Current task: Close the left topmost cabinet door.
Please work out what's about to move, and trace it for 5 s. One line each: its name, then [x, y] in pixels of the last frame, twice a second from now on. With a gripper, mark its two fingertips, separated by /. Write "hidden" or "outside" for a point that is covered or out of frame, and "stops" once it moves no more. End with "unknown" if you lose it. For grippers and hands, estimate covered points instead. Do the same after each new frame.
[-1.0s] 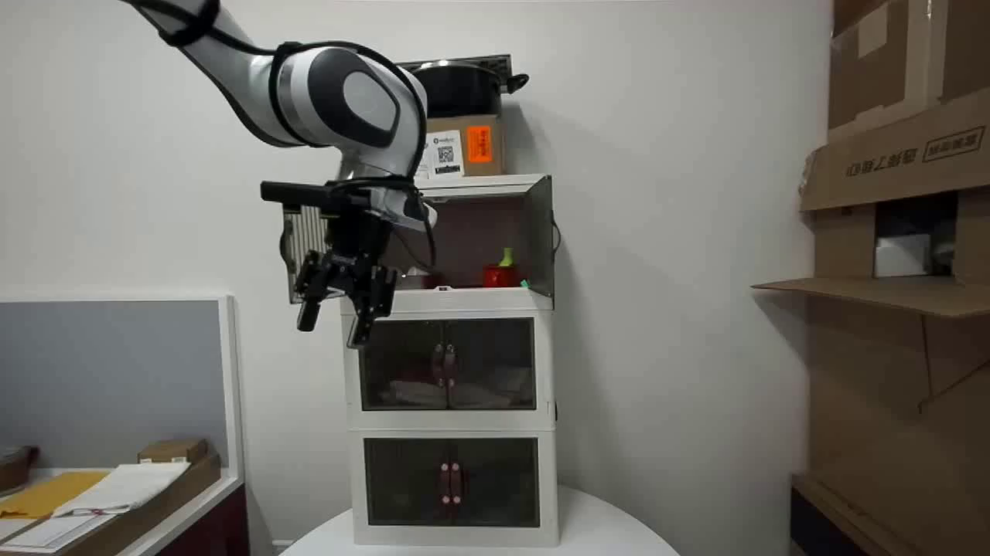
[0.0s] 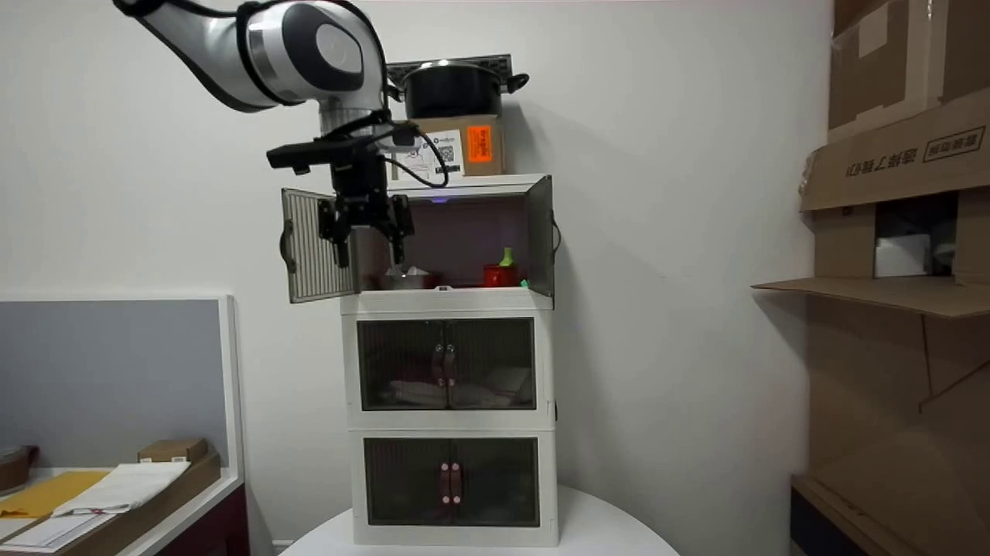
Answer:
ribbed translucent cabinet door: [320, 246] [320, 246] [319, 246] [316, 247] [316, 247] [323, 245] [331, 244] [379, 245] [394, 246] stops
gripper: [397, 270]/[348, 271] [376, 203]/[326, 200] [346, 203]/[298, 193] [326, 213]/[279, 202] [329, 209]/[282, 197] [325, 215]/[279, 203] [355, 223]/[309, 217] [425, 194]/[384, 205] [452, 206]/[414, 217] [430, 232]/[390, 235] [423, 249]/[382, 248]

